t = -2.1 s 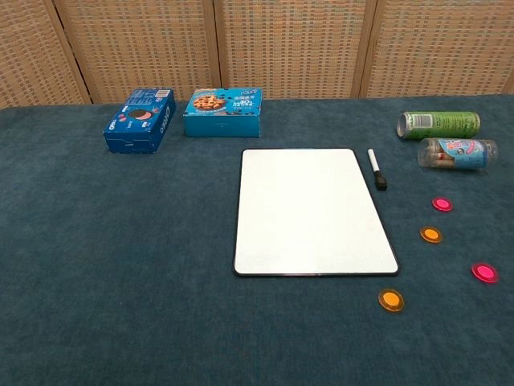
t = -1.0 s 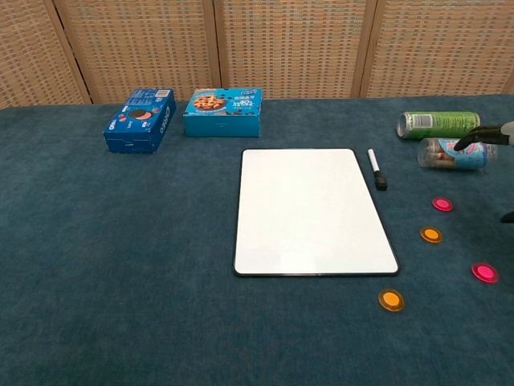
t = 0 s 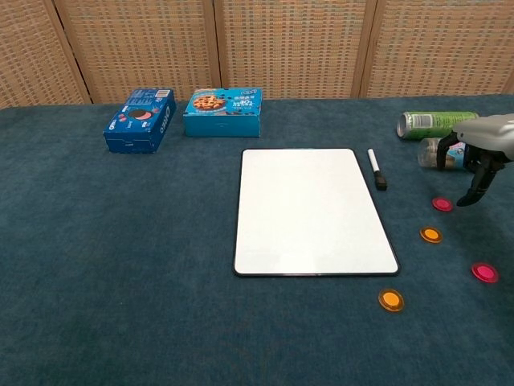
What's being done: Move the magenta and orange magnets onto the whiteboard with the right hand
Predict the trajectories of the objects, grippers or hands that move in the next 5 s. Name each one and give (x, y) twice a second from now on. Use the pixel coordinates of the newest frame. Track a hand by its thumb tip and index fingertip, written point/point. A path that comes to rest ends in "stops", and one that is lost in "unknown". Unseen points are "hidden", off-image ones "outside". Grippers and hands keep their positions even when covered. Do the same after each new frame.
magenta round magnet: (442, 204) (442, 204) (442, 204) (442, 204) (442, 204) (444, 204) (428, 198) (396, 183) (311, 193) (293, 208) (292, 209)
right hand: (459, 203)/(441, 168) (453, 205)/(443, 182) (447, 204)/(439, 188) (443, 210)/(436, 194) (442, 212)/(435, 197) (443, 213)/(437, 199) (428, 206)/(422, 191) (399, 193)/(390, 176) (312, 203)/(307, 185) (303, 208)/(285, 173) (370, 216)/(349, 181)

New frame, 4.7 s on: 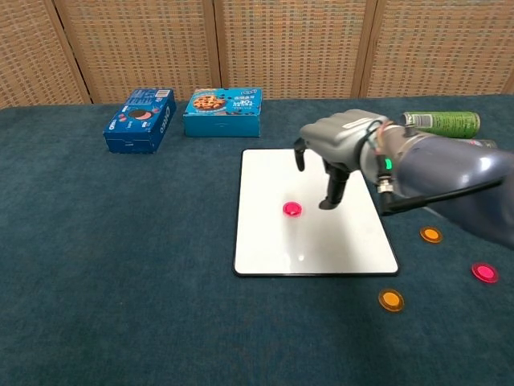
orange round magnet: (431, 234) (431, 234) (431, 234) (431, 234) (431, 234) (431, 235) (423, 232) (380, 218) (308, 230) (294, 243) (294, 243)
right hand: (321, 206)/(301, 169) (412, 225)/(391, 192) (443, 237)/(426, 211) (438, 243)/(425, 219) (437, 245)/(424, 223) (435, 247)/(423, 226) (427, 245)/(417, 223) (384, 231)/(374, 209) (315, 238)/(305, 215) (337, 236)/(321, 209) (443, 257)/(420, 228)

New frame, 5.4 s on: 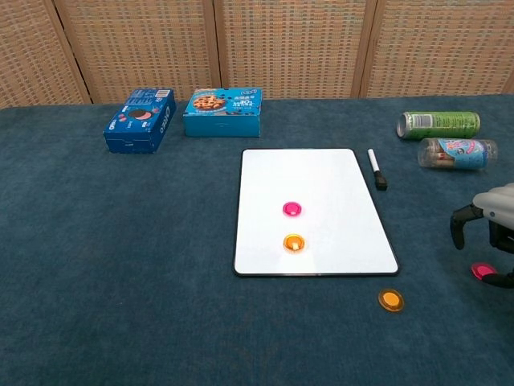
magenta round magnet: (484, 273) (484, 273) (484, 273) (484, 273) (484, 274) (457, 251) (401, 219) (365, 207) (349, 204) stops
right hand: (484, 278)/(459, 247) (483, 283)/(460, 253) (484, 286)/(463, 257) (486, 288)/(468, 262) (484, 287)/(471, 264) (457, 264)/(448, 241) (400, 232)/(393, 211) (366, 213)/(358, 194) (354, 201)/(344, 182) (381, 223)/(365, 199) (410, 283)/(387, 255)

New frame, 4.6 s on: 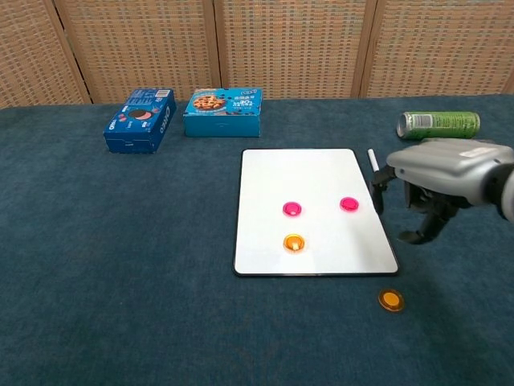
orange round magnet: (391, 300) (391, 300) (391, 300) (391, 300) (391, 300) (395, 305) (389, 293) (368, 240) (361, 234) (356, 231) (356, 232)
right hand: (401, 236)/(380, 211) (412, 295)/(389, 265) (402, 306)/(379, 277) (398, 315)/(376, 286) (402, 317)/(380, 289) (404, 318)/(388, 294) (397, 307)/(382, 281) (373, 253)/(363, 231) (366, 246)/(357, 226) (361, 242)/(352, 223) (361, 243)/(352, 224)

